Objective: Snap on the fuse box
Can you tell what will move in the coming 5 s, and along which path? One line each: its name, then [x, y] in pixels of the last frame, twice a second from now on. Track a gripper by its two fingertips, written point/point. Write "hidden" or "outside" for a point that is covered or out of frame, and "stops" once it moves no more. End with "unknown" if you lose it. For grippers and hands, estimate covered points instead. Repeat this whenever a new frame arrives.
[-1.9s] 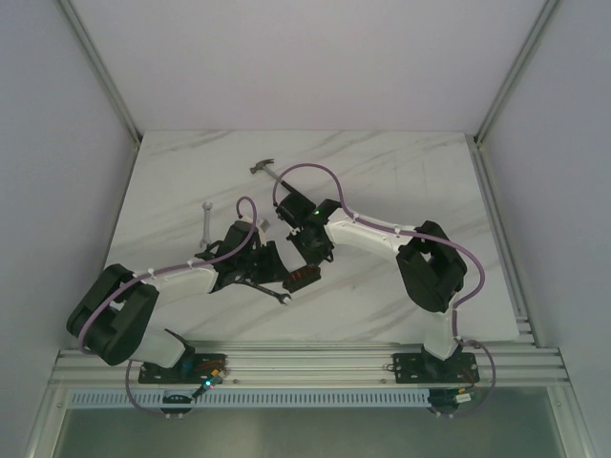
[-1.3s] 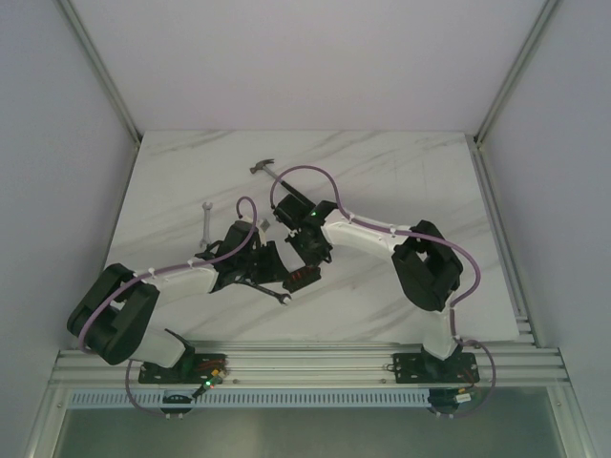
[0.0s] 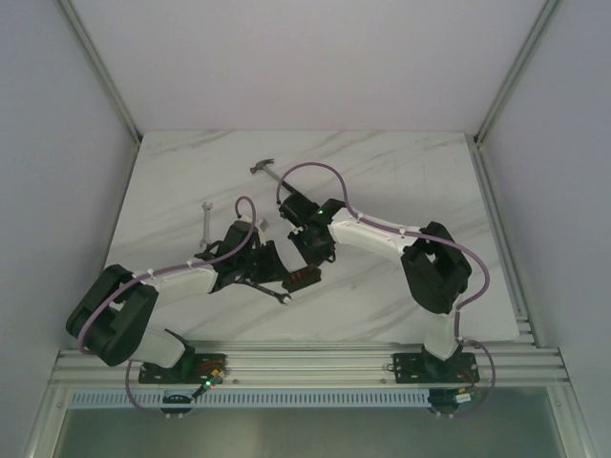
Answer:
black fuse box with red fuses: [302, 279] [302, 279] [302, 279] [302, 279] [302, 279] [302, 279] [302, 279] [302, 279] [302, 279] [302, 277] [296, 266]
robot's left gripper: [282, 277]/[289, 276] [282, 278]/[289, 276] [282, 278]/[289, 276] [282, 278]/[289, 276] [282, 278]/[289, 276] [282, 278]/[289, 276] [282, 277]/[289, 275] [282, 277]/[289, 275] [282, 277]/[289, 275] [282, 277]/[289, 275] [272, 265]/[288, 262]
robot's right gripper: [311, 268]/[316, 265] [312, 266]/[315, 265] [316, 269]/[316, 269] [316, 272]/[316, 272] [315, 273]/[315, 273] [313, 268]/[314, 268] [312, 266]/[313, 265] [314, 267]/[314, 267] [316, 269]/[316, 269] [314, 265]/[314, 265] [309, 235]/[317, 230]

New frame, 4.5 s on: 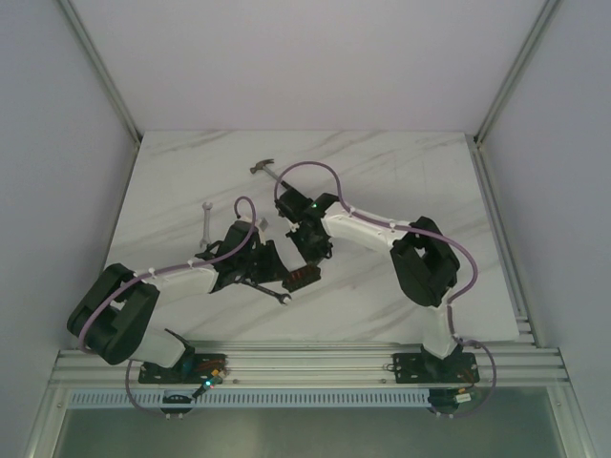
black fuse box with red fuses: [302, 278] [296, 266] [295, 265] [294, 264] [302, 257] [310, 251] stops
clear plastic fuse box cover: [369, 236] [369, 236] [369, 236] [369, 236] [369, 236] [369, 236] [369, 236] [348, 235] [321, 238] [314, 246] [313, 246]
robot's left gripper: [282, 277]/[289, 275] [272, 265]/[288, 262] [283, 254]/[307, 259] [285, 256]/[302, 258] [287, 245]/[305, 239] [297, 254]/[323, 244] [280, 243]/[308, 235] [215, 241]/[245, 234] [207, 243]/[237, 234] stops
robot's right gripper: [314, 266]/[314, 266] [309, 236]/[316, 231] [343, 235]/[366, 228] [353, 228]/[377, 223] [356, 226]/[382, 222] [355, 233]/[380, 231] [363, 239]/[376, 238] [341, 239]/[355, 235] [313, 240]/[326, 235] [308, 250]/[320, 244] [307, 250]/[319, 244]

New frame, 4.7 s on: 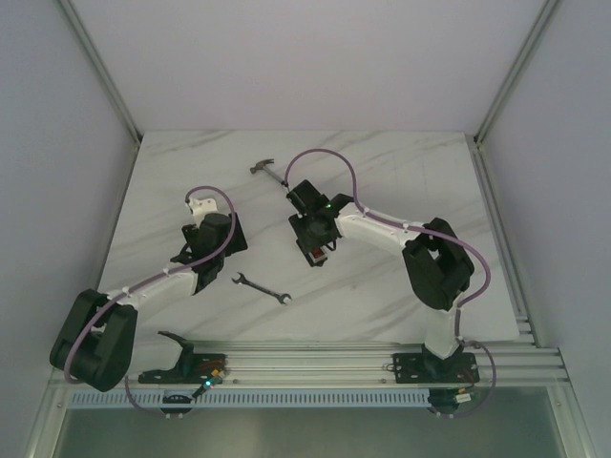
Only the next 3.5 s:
robot's left gripper: [207, 242]/[237, 234] [208, 242]/[238, 234] [209, 242]/[238, 234] [209, 242]/[239, 234] [210, 243]/[239, 235] [192, 235]/[222, 223] [151, 245]/[179, 228] [170, 234]/[201, 227]
robot's right gripper: [307, 250]/[319, 244] [306, 250]/[320, 243] [308, 249]/[320, 243] [305, 248]/[318, 242] [303, 247]/[315, 241] [330, 217]/[358, 209] [427, 216]/[458, 228] [421, 228]/[452, 235]

